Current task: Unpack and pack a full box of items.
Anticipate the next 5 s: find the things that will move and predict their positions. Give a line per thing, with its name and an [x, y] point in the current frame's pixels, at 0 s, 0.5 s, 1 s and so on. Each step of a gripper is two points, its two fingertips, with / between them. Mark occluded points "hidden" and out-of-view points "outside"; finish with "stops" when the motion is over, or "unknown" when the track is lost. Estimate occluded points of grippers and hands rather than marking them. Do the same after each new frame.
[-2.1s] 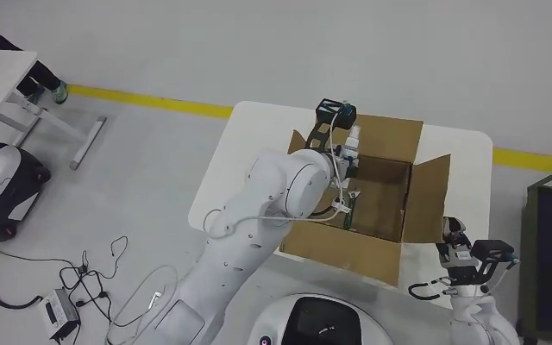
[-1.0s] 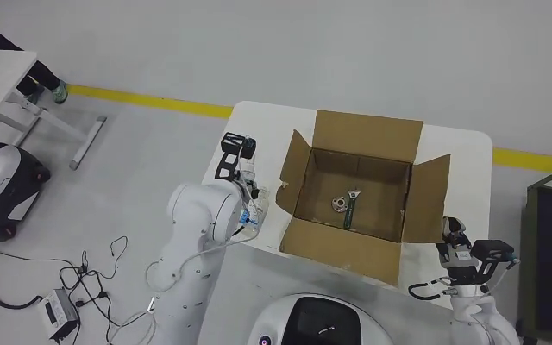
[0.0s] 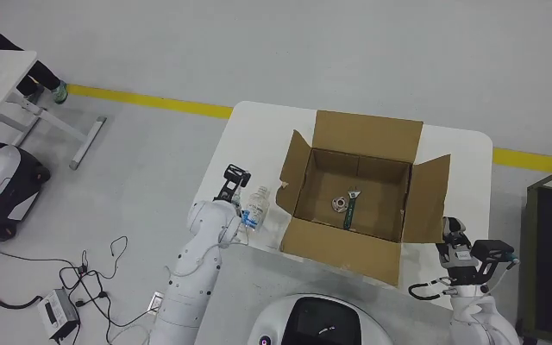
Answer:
small white spray bottle: [235, 200] [231, 203] [227, 206] stops
left gripper: [228, 198]/[241, 202] [224, 202]/[237, 205] [220, 205]/[233, 208] [218, 207]/[231, 210] [217, 209]/[230, 212] [211, 207]/[230, 213] [195, 199]/[226, 208] [179, 178]/[220, 186] [201, 150]/[244, 167] [235, 141]/[273, 171] [235, 141]/[273, 171]
right gripper: [446, 218]/[454, 218] [446, 218]/[454, 218] [446, 218]/[454, 218] [446, 218]/[454, 218] [446, 218]/[454, 218] [446, 218]/[454, 218] [446, 218]/[454, 218] [446, 218]/[454, 218] [448, 216]/[456, 216] [460, 211]/[468, 211] [457, 205]/[466, 205]

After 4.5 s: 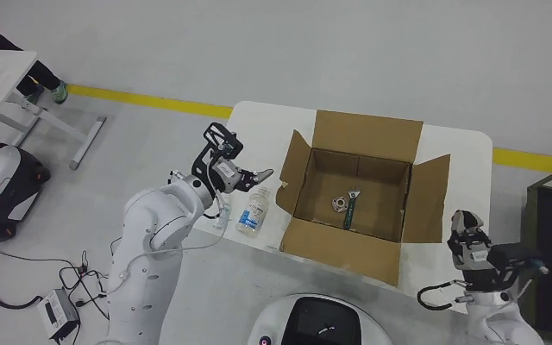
small white spray bottle: [223, 211] [224, 208] [225, 204] [226, 200] [227, 196] [230, 191] stops
round metal flange: [340, 204] [344, 203] [348, 202] [352, 201] [356, 200] [361, 198] stops
green-handled adjustable wrench: [350, 210] [354, 209] [359, 208] [363, 208] [367, 207] [372, 204] stops
open cardboard box: [358, 197] [365, 197] [371, 197] [378, 197] [385, 197] [391, 194] stops
right gripper: [460, 211]/[468, 211] [457, 205]/[466, 205] [455, 199]/[463, 199] [452, 192]/[461, 192] [450, 186]/[458, 186] [446, 184]/[455, 184] [427, 183]/[435, 183] [402, 181]/[409, 178] [379, 179]/[386, 174] [363, 181]/[373, 170] [357, 189]/[377, 166]

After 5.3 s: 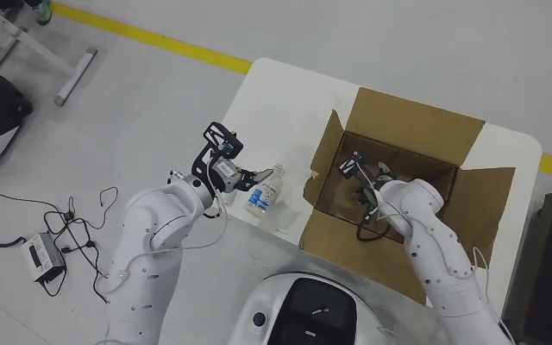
round metal flange: [362, 196] [362, 196] [362, 196] [362, 196] [362, 196] [365, 191] [373, 179] [442, 196] hidden hidden hidden
right gripper: [353, 195]/[379, 164] [355, 197]/[372, 176] [357, 198]/[365, 189] [357, 199]/[365, 190] [358, 199]/[365, 190] [361, 194]/[369, 186] [368, 181]/[376, 174] [437, 198]/[446, 192] outside outside outside

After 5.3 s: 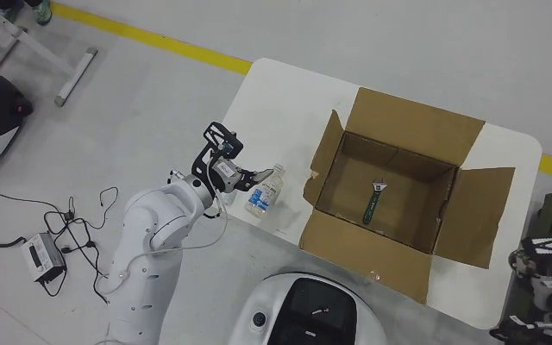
round metal flange: [519, 261] [483, 272] [475, 273] [464, 276] [452, 280] [448, 281] [448, 282] [448, 282] [448, 282] [448, 282] hidden
right gripper: [514, 263]/[524, 257] [477, 274]/[488, 269] [470, 275]/[480, 270] [459, 279]/[469, 274] [447, 282]/[457, 277] [457, 281]/[480, 273] [481, 276]/[525, 264] outside [452, 197]/[462, 192] [417, 191]/[427, 189] [396, 192]/[406, 192]

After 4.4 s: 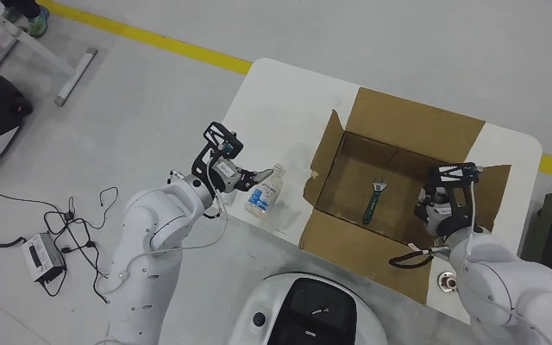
right gripper: [422, 191]/[431, 189] [400, 192]/[410, 192] [379, 194]/[390, 194] [369, 193]/[386, 194] [366, 192]/[386, 194] [366, 193]/[386, 196] [366, 193]/[386, 197] [364, 198]/[383, 201] [364, 199]/[381, 202] [369, 200]/[377, 203] [371, 199]/[379, 202]

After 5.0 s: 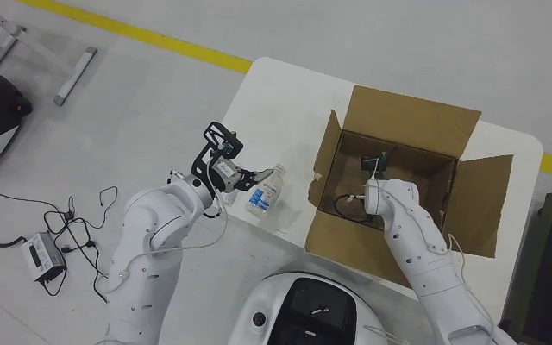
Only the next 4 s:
green-handled adjustable wrench: [374, 200] [388, 186] [401, 172] [451, 160] [510, 150] [533, 150] hidden hidden [524, 281]
right gripper: [371, 199]/[379, 202] [383, 187]/[392, 189] [395, 175]/[405, 177] [443, 164]/[453, 167] [501, 153]/[510, 158] [524, 153]/[534, 158] outside [549, 251]/[550, 255] [518, 280]/[528, 283]

